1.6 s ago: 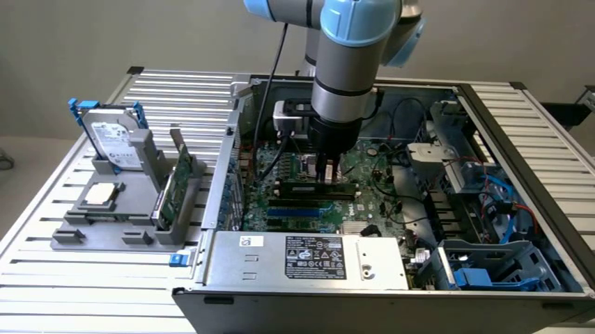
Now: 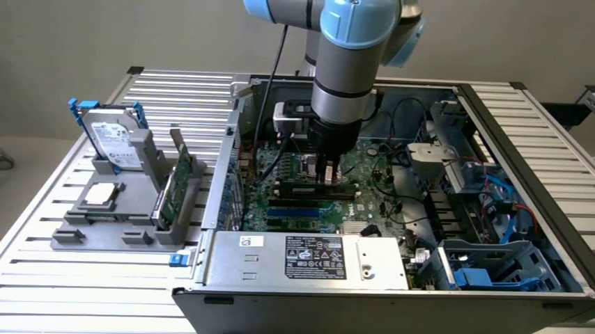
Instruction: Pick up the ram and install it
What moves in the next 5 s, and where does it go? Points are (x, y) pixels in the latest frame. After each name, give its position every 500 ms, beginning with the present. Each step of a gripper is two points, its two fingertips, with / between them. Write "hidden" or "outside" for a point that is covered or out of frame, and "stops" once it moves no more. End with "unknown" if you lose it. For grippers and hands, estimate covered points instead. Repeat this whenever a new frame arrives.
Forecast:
gripper: (320, 189)/(320, 191) (320, 189)/(320, 191) (319, 185)/(319, 195) (318, 180)/(318, 193) (318, 176)/(318, 189) (319, 172)/(319, 184) (318, 176)/(318, 179) stops

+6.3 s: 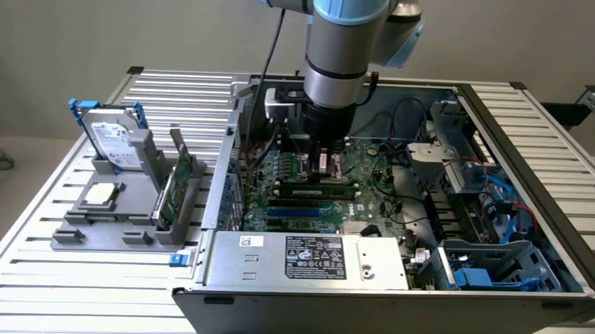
gripper: (313, 180)/(313, 180) (312, 182)/(312, 182) (312, 183)/(312, 183) (312, 184)/(312, 184) (312, 184)/(312, 185) (313, 177)/(313, 177) (321, 169)/(321, 170) (328, 165)/(328, 165) stops

